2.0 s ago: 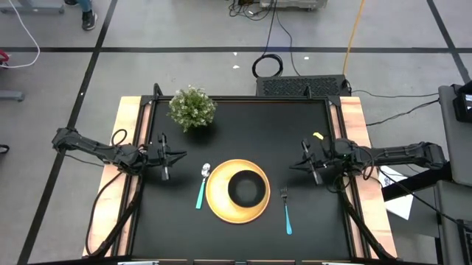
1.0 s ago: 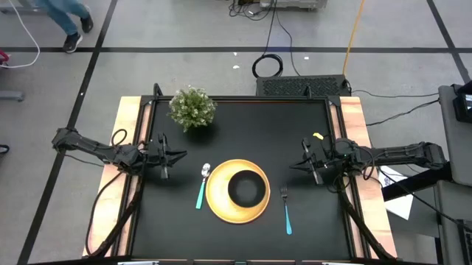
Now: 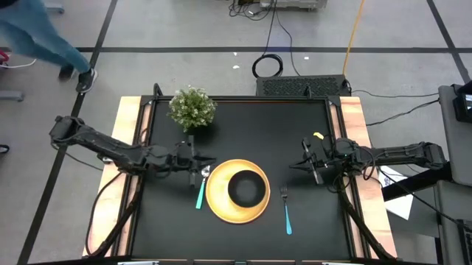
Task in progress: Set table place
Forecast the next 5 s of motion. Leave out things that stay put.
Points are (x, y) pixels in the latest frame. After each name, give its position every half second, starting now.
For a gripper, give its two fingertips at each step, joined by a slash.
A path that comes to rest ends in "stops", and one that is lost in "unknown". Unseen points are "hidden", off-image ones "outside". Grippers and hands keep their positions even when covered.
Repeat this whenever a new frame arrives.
black bowl: (246, 188) (246, 188) (246, 188) (246, 188) (246, 188) (246, 188) (246, 189) (243, 192) (240, 192) (238, 191) (236, 189)
left gripper: (216, 158)/(216, 161) (229, 157)/(233, 169) (234, 163)/(233, 175) (238, 169)/(233, 180) (241, 174)/(233, 185) (241, 175)/(233, 186) (239, 176)/(233, 186) (235, 180)/(232, 185) (232, 181)/(230, 184) (230, 180)/(228, 183) (228, 178)/(227, 181)

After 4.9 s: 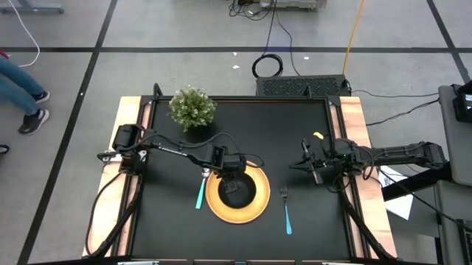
left gripper: (229, 179)/(227, 182) (227, 177)/(226, 180) (227, 178)/(225, 183) (229, 175)/(224, 184) (231, 172)/(224, 185) (227, 154)/(219, 168) (215, 136)/(208, 147) (203, 129)/(199, 137) (198, 137)/(196, 142) (193, 145)/(193, 148) (193, 150)/(193, 152)

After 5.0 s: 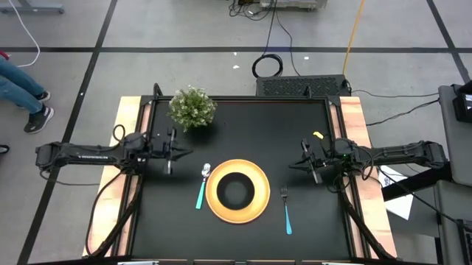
right gripper: (288, 166)/(288, 168) (288, 166)/(288, 168) (288, 166)/(288, 168) (288, 164)/(288, 166) (287, 163)/(288, 166) (288, 167)/(292, 175) (288, 169)/(291, 175) (287, 177)/(291, 182) (284, 187)/(298, 195) (289, 178)/(301, 193) (286, 187)/(297, 211)

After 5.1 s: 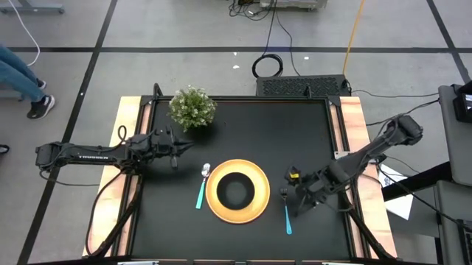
right gripper: (285, 190)/(296, 216) (282, 196)/(291, 219) (281, 196)/(295, 223) (281, 199)/(295, 222) (280, 205)/(295, 219) (280, 209)/(294, 217) (278, 210)/(293, 214) (277, 212)/(292, 212) (280, 212)/(290, 210) (283, 208)/(287, 207) (281, 206)/(286, 205)

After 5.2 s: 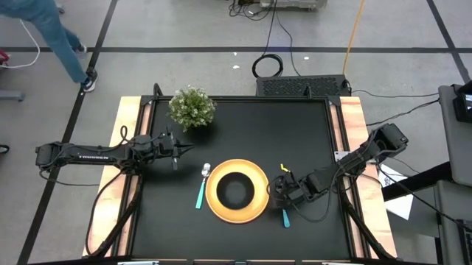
fork with blue handle: (282, 204) (282, 198) (281, 193) (279, 188) (273, 183) (268, 182) (262, 183) (258, 183) (256, 184) stops
right gripper: (281, 206)/(285, 205) (280, 200)/(284, 199) (279, 195)/(283, 193) (277, 189)/(281, 188) (271, 185)/(275, 183) (265, 184)/(270, 182) (260, 184)/(264, 183) (256, 185)/(261, 183) (254, 185)/(259, 184) stops

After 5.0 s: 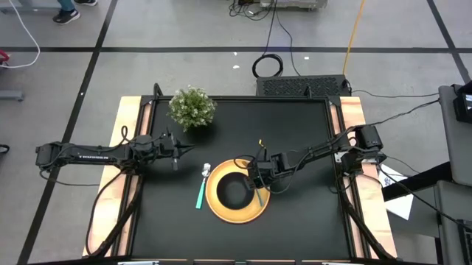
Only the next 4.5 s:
right gripper: (252, 186)/(257, 185) (249, 185)/(254, 183) (249, 185)/(254, 184) (248, 186)/(256, 183) (248, 186)/(258, 182) (251, 183)/(262, 179) (260, 180)/(270, 174) (263, 168)/(268, 167) (272, 158)/(274, 159) (290, 151)/(291, 153)

